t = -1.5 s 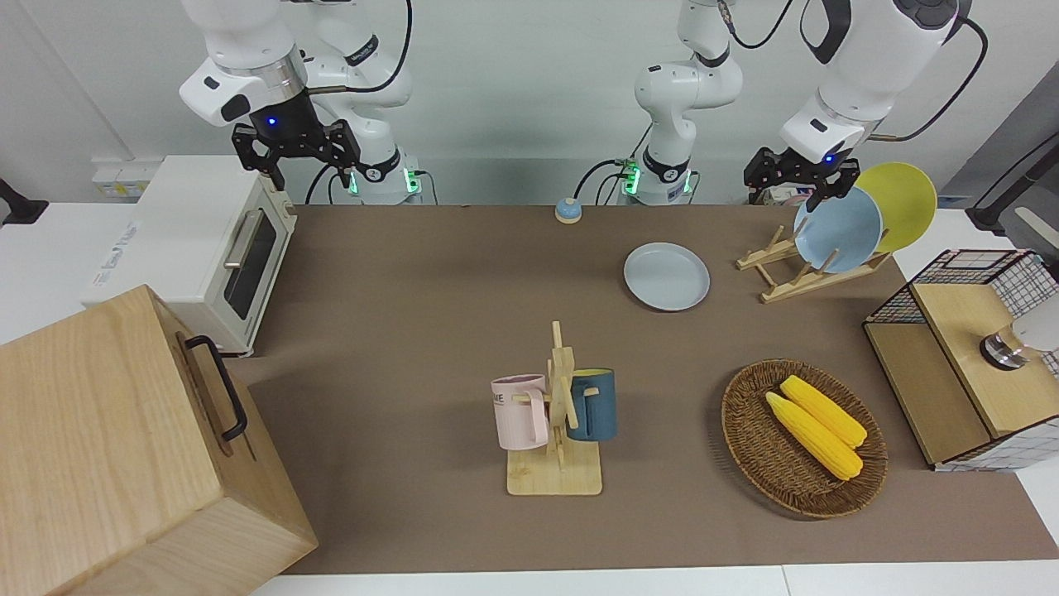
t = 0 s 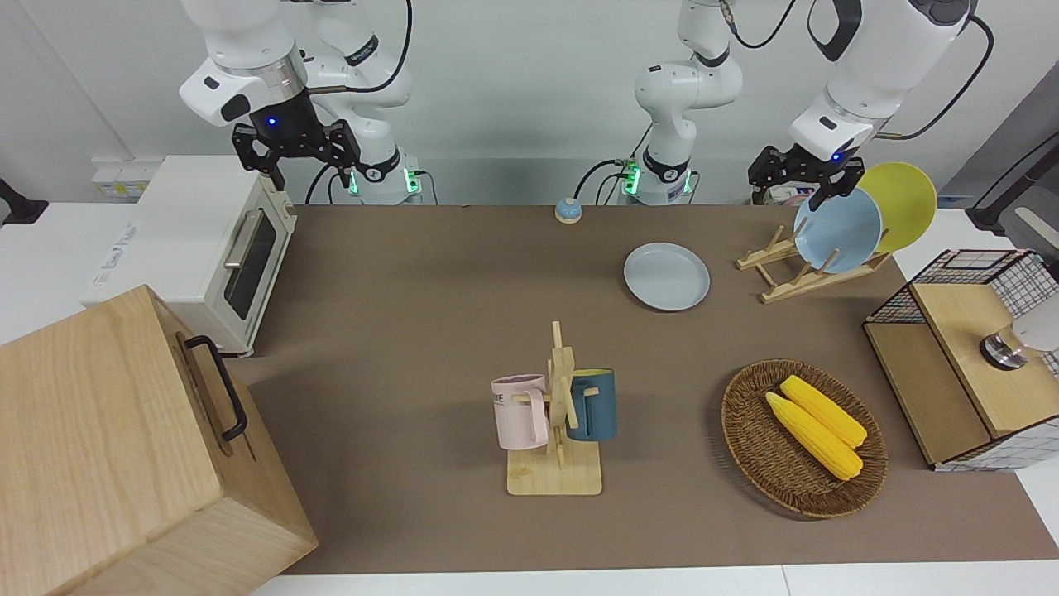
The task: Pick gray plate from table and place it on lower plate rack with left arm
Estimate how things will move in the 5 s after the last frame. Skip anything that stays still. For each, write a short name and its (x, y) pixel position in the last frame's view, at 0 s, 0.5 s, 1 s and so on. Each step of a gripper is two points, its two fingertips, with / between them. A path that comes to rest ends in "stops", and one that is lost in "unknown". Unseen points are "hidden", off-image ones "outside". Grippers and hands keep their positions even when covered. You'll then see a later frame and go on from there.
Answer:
robot's left gripper: (757, 199)/(809, 206) (754, 203)/(805, 207) (744, 212)/(792, 216) (730, 226)/(776, 230) (718, 238)/(762, 241) (708, 245)/(749, 248) (698, 256)/(738, 258) (693, 262)/(732, 264) (691, 266)/(730, 268) (688, 271)/(726, 273) (686, 275)/(719, 277)

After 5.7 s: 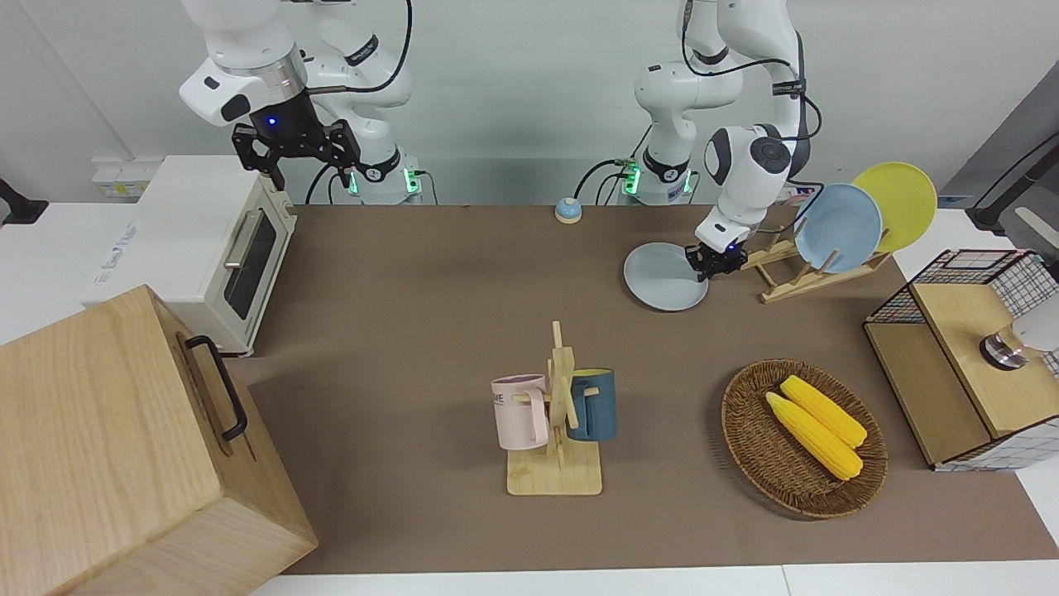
gray plate: (667, 276) (667, 275) (670, 270) (679, 256) (690, 241) (703, 224) (728, 207) (756, 199) (776, 201) (796, 203) (806, 211)
robot's left gripper: (701, 278)/(705, 278) (704, 275)/(705, 275) (708, 268)/(709, 268) (716, 258)/(717, 258) (732, 240)/(733, 240) (748, 217)/(749, 217) (777, 197)/(778, 197) (811, 180)/(812, 180) (833, 168)/(834, 168) (849, 166)/(850, 165) (844, 178)/(846, 177)

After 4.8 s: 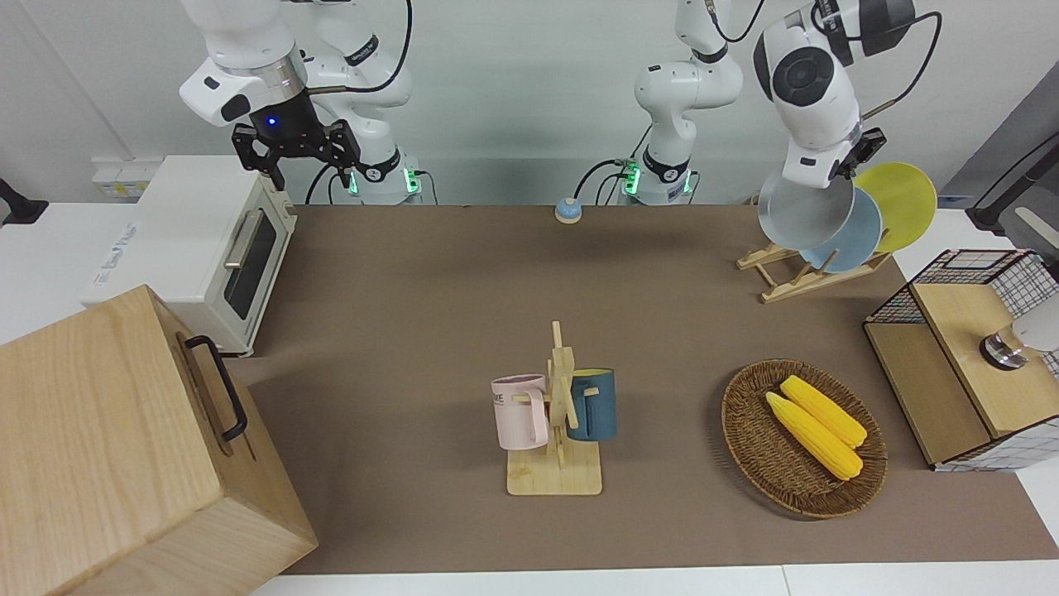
gray plate: (806, 205) (805, 219) (803, 231) (798, 238) (792, 245) stops
robot's left gripper: (848, 172)/(849, 172) (845, 182)/(846, 182) (836, 193)/(837, 192) (826, 203)/(827, 202) (818, 209)/(819, 208) (813, 214)/(814, 213) (799, 226)/(823, 205) (793, 232)/(829, 201) (768, 239)/(808, 207) (732, 215)/(785, 204) (730, 161)/(786, 172)

